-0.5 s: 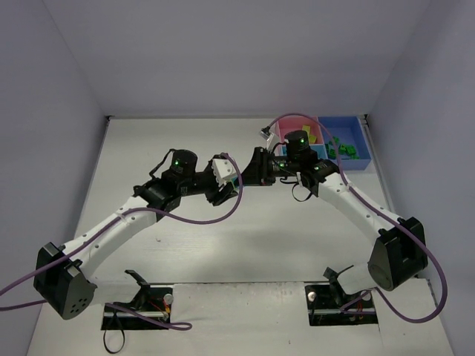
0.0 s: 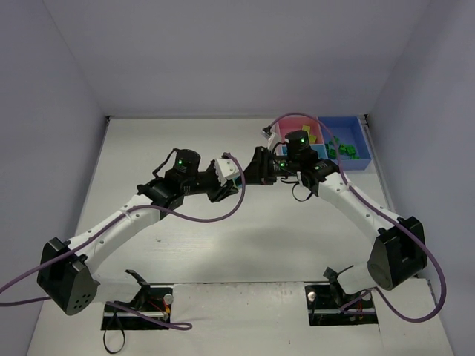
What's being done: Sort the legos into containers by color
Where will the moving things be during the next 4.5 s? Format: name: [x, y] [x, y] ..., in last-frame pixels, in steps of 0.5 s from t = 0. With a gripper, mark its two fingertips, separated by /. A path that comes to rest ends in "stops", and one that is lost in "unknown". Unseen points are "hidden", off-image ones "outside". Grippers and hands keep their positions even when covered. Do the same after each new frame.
teal lego brick: [238, 181] [267, 169] [295, 158] [304, 153] hidden hidden [304, 153] stops
yellow-green lego brick: [235, 183] [233, 187] [230, 191] [231, 187] [234, 177] hidden [258, 153] hidden [288, 131] [288, 131]
robot's left gripper: [236, 183]/[238, 188] [230, 187]/[233, 192] [228, 190]/[231, 195] [229, 190]/[232, 195] [235, 176]/[238, 182] [238, 175]/[240, 180] [233, 167]/[241, 182] [198, 173]/[216, 181] [176, 188]/[199, 191] [166, 179]/[191, 179]
robot's right gripper: [237, 183]/[240, 183] [272, 154]/[276, 155] [301, 152]/[308, 154] [288, 141]/[304, 145] [240, 166]/[251, 167] [229, 177]/[237, 176] [235, 173]/[238, 173] [291, 118]/[297, 119] [286, 125]/[308, 129] [324, 132]/[353, 136]

